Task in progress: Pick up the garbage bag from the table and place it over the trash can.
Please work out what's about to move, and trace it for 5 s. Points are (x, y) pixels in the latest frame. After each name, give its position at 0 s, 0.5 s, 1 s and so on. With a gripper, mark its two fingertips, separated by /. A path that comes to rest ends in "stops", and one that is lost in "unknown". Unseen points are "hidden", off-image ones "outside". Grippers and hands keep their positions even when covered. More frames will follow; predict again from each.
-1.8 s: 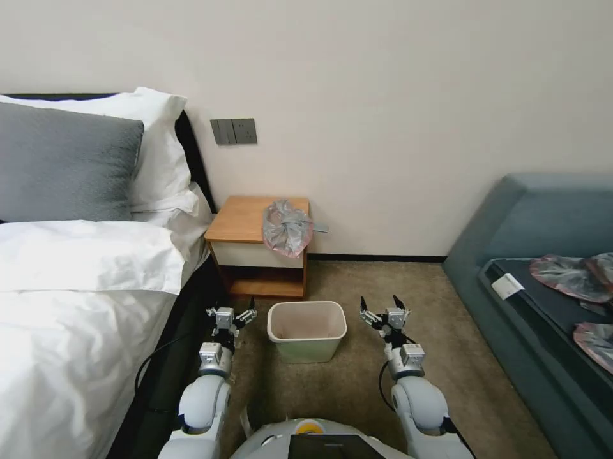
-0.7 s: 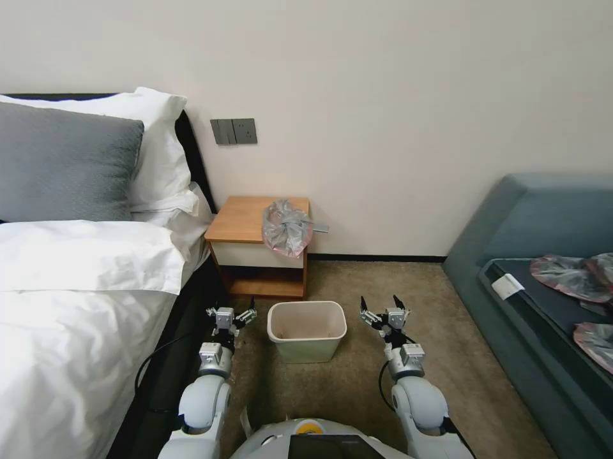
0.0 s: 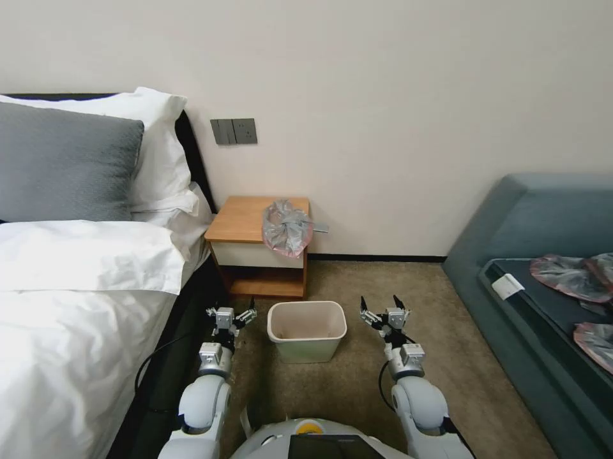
gray garbage bag: (288, 229) (288, 229) (288, 229) (288, 229) (288, 229) (288, 229) (288, 229) (288, 229) (287, 231) (284, 239) (281, 280)
robot's left gripper: (222, 295)/(253, 296) (216, 290)/(249, 291) (189, 271)/(231, 269) (194, 280)/(235, 278) (187, 281)/(229, 278) (184, 289)/(226, 285) (184, 294)/(225, 289) (183, 298)/(225, 292) (184, 297)/(225, 291) (186, 295)/(228, 290) (191, 290)/(231, 285)
robot's right gripper: (393, 296)/(362, 297) (400, 295)/(366, 295) (445, 285)/(398, 283) (421, 292)/(383, 286) (400, 264)/(373, 256) (355, 245)/(341, 229) (330, 239)/(326, 219) (323, 233)/(322, 216) (320, 228)/(319, 222) (317, 232)/(317, 232) (304, 263)/(304, 263)

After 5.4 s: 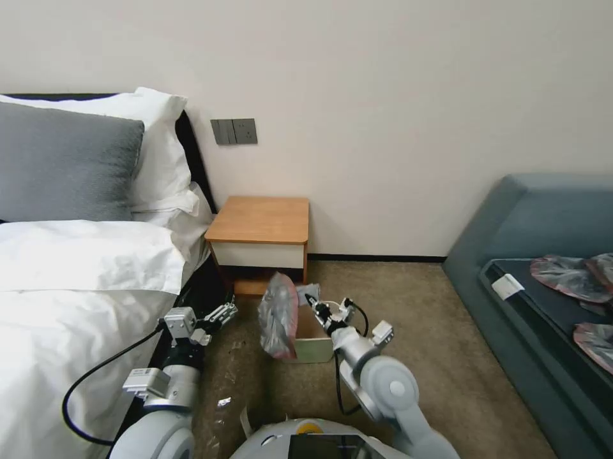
gray garbage bag: (281, 315) (280, 325) (280, 334) (283, 334) stops
robot's left gripper: (193, 288)/(233, 284) (195, 285)/(234, 281) (199, 282)/(239, 280) (210, 291)/(248, 291) (244, 311)/(266, 312) (254, 316)/(269, 316) (259, 314)/(275, 314) (261, 313)/(274, 313) (264, 313)/(277, 313) (268, 312)/(281, 312) (260, 309)/(272, 309)
robot's right gripper: (306, 295)/(306, 295) (312, 316)/(311, 313) (332, 328)/(321, 313) (360, 321)/(344, 298) (364, 318)/(347, 296) (365, 319)/(348, 297) (369, 324)/(351, 302) stops

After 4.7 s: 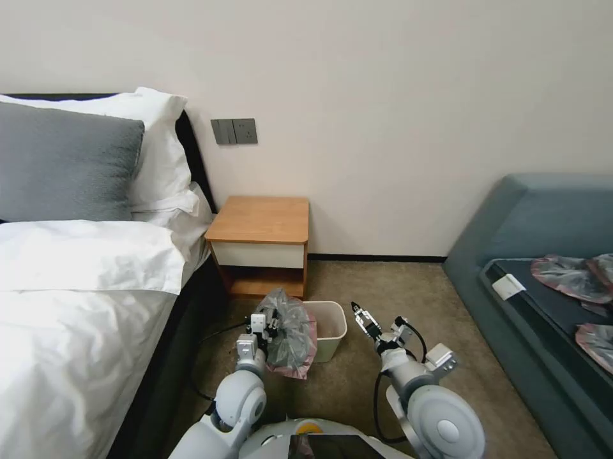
gray garbage bag: (287, 334) (287, 334) (290, 333) (292, 331) (293, 330) (284, 310) (271, 298) (267, 294) (266, 292) (266, 294) (271, 293)
pale green trash can: (306, 331) (306, 331) (306, 331) (308, 330) (309, 328) (301, 303) (288, 294) (284, 291) stops
robot's left gripper: (263, 309)/(275, 309) (261, 311)/(273, 310) (267, 311)/(277, 311) (269, 312)/(278, 312) (273, 313)/(276, 313) (266, 287)/(268, 287) (251, 275)/(253, 275) (246, 270)/(249, 270) (243, 269)/(246, 269) (243, 269)/(246, 269) (240, 273)/(243, 273)
robot's right gripper: (370, 325)/(352, 303) (369, 325)/(351, 303) (369, 327)/(352, 304) (369, 327)/(351, 304) (369, 327)/(352, 304) (364, 303)/(345, 285) (323, 285)/(300, 280) (301, 277)/(276, 276) (290, 274)/(268, 273) (281, 276)/(272, 276) (288, 263)/(288, 263)

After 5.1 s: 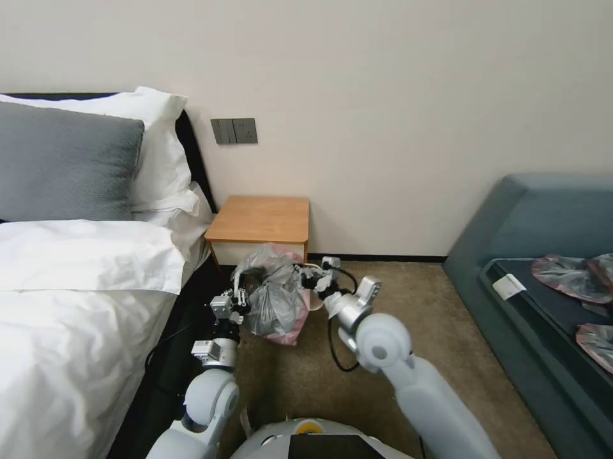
gray garbage bag: (272, 293) (288, 284) (290, 286) (286, 285) (282, 279) stops
pale green trash can: (281, 291) (283, 293) (282, 291) (278, 288) (275, 284) (271, 280) (273, 282) stops
robot's right gripper: (293, 258)/(293, 258) (318, 239)/(318, 239) (327, 253)/(323, 252) (335, 262)/(319, 255) (343, 278)/(326, 266) (325, 300)/(310, 288) (318, 300)/(303, 290) (313, 297)/(301, 292) (307, 294)/(303, 292) (305, 294)/(305, 294) (315, 299)/(315, 299)

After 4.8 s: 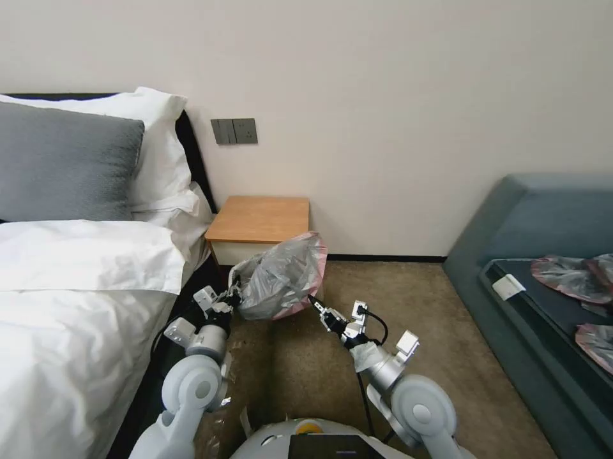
robot's right gripper: (311, 297)/(311, 297) (318, 298)/(318, 298) (319, 301)/(312, 298) (321, 292)/(308, 288) (316, 289)/(305, 284) (310, 287)/(306, 285) (308, 291)/(308, 291) (312, 299)/(312, 299) (318, 300)/(316, 299) (346, 291)/(331, 289) (350, 247)/(325, 249)

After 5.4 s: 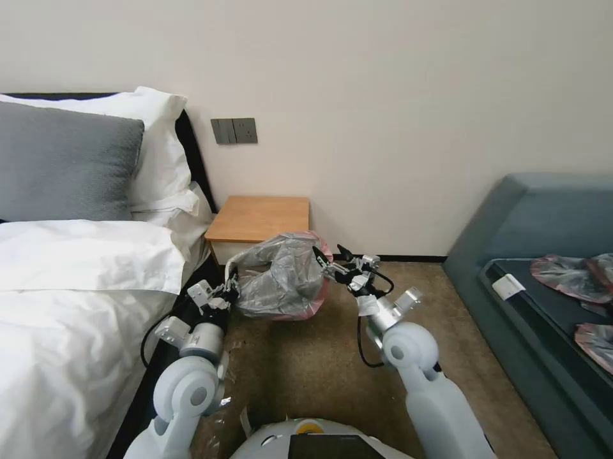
gray garbage bag: (284, 276) (285, 274) (287, 275) (289, 277) (289, 279) (288, 278) (282, 280) (287, 288) (299, 296) stops
pale green trash can: (276, 279) (280, 277) (283, 277) (285, 276) (287, 276) (286, 275) (280, 278) (286, 288) (299, 296) stops
robot's left gripper: (234, 270)/(236, 268) (238, 270)/(240, 269) (239, 272)/(241, 271) (240, 272)/(242, 270) (244, 270)/(245, 268) (241, 267)/(243, 266) (237, 270)/(239, 269) (249, 272)/(251, 271) (260, 273)/(263, 273) (259, 270)/(262, 269) (260, 268)/(262, 268)
robot's right gripper: (338, 246)/(314, 248) (331, 238)/(317, 238) (330, 236)/(328, 236) (333, 244)/(333, 244) (332, 250)/(332, 250) (347, 261)/(339, 261) (379, 239)/(356, 239) (307, 241)/(282, 268) (284, 272)/(273, 296) (278, 290)/(277, 293) (284, 292)/(284, 292)

